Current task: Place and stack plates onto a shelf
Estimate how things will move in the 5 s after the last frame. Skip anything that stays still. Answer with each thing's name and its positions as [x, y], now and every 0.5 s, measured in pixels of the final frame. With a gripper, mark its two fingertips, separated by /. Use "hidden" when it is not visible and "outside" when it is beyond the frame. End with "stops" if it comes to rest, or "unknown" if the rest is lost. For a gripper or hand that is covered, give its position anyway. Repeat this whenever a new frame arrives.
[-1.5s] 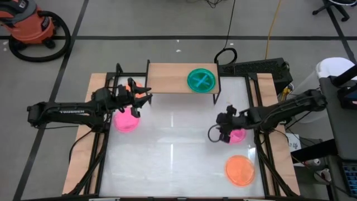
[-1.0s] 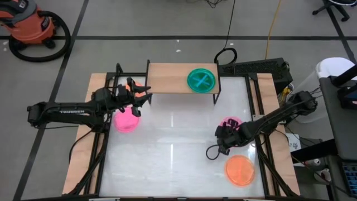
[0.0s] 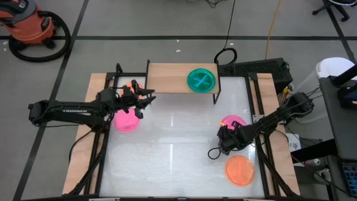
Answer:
pink plate: [233, 127] [218, 115] [202, 102] [186, 89] [179, 85] [172, 80] [169, 79] stops
robot's right gripper: [226, 137]/[227, 135] [221, 137]/[221, 137] [199, 132]/[199, 132] [189, 96]/[189, 96] [168, 84]/[168, 84] [168, 86]/[168, 86] [169, 88]/[169, 88] [164, 90]/[164, 90] [164, 90]/[164, 89] [164, 92]/[165, 86] [169, 93]/[170, 87]

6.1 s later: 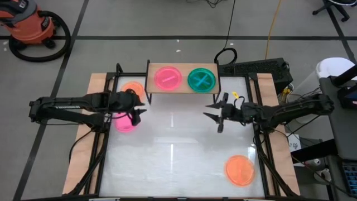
pink plate: [126, 119] [126, 119] [126, 119] [127, 119] [131, 122] [148, 127] [159, 115] [165, 92] [170, 77] stops
robot's left gripper: [146, 104]/[148, 110] [129, 122]/[132, 127] [130, 127]/[133, 132] [127, 126]/[130, 131] [130, 130]/[130, 131] [147, 141]/[147, 141] [154, 128]/[154, 128] [158, 101]/[158, 101] [168, 85]/[168, 85] [167, 84]/[167, 87] [168, 81]/[168, 85]
robot's right gripper: [203, 112]/[205, 106] [204, 112]/[206, 105] [204, 115]/[205, 109] [205, 119]/[206, 113] stops

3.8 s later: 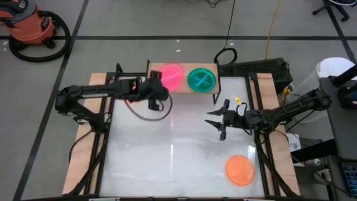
robot's left gripper: [165, 88]/[165, 88] [168, 84]/[168, 85] [165, 83]/[165, 87] [172, 71]/[173, 75] [171, 75]/[171, 79] [167, 75]/[168, 79] [161, 67]/[163, 71] [151, 78]/[153, 83] [150, 87]/[151, 91] stops

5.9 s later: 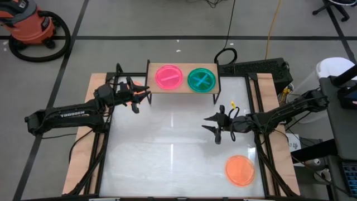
orange plate: [239, 170] [239, 170] [239, 170] [239, 170] [239, 170] [239, 170] [239, 170] [239, 171] [236, 171] [220, 158] [193, 119]
robot's right gripper: [202, 125]/[203, 119] [202, 126]/[203, 120] [202, 128]/[203, 122] [205, 132]/[204, 126] [213, 136]/[213, 131] [224, 154]/[224, 150] [229, 162]/[229, 157] [230, 163]/[230, 158] [232, 160]/[232, 159] [223, 149]/[223, 149] [201, 102]/[201, 102]

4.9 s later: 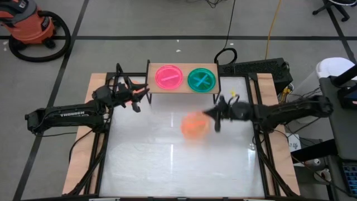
orange plate: [196, 126] [180, 90] [171, 70] [170, 75] stops
robot's left gripper: [149, 85]/[150, 89] [144, 76]/[146, 81] [144, 76]/[146, 80] [144, 76]/[146, 80] [149, 85]/[150, 90] [140, 99]/[142, 103] [135, 97]/[138, 104] [134, 95]/[138, 102] [132, 98]/[136, 104] [133, 104]/[133, 104] [135, 97]/[135, 97]
robot's right gripper: [203, 114]/[203, 114] [190, 70]/[190, 70] [179, 61]/[179, 61] [178, 62]/[179, 61] [185, 69]/[185, 64] [207, 91]/[208, 86] [208, 101]/[209, 96] stops

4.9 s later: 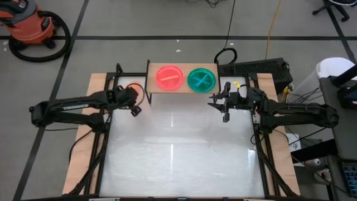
orange plate: [133, 93] [137, 70] [164, 73] [170, 76] stops
robot's left gripper: [136, 100]/[136, 100] [139, 82]/[139, 82] [165, 81]/[165, 81] [168, 84]/[168, 87] [165, 79]/[167, 87] [159, 78]/[159, 80] [142, 90]/[142, 90] [135, 98]/[135, 98] [141, 105]/[141, 105] [142, 107]/[142, 107] [143, 110]/[143, 110]
robot's right gripper: [208, 103]/[208, 97] [208, 102]/[208, 97] [208, 100]/[209, 95] [208, 102]/[208, 97] [208, 102]/[208, 97] [214, 103]/[214, 98] [223, 102]/[223, 101] [222, 107]/[222, 107] [222, 110]/[222, 110] stops

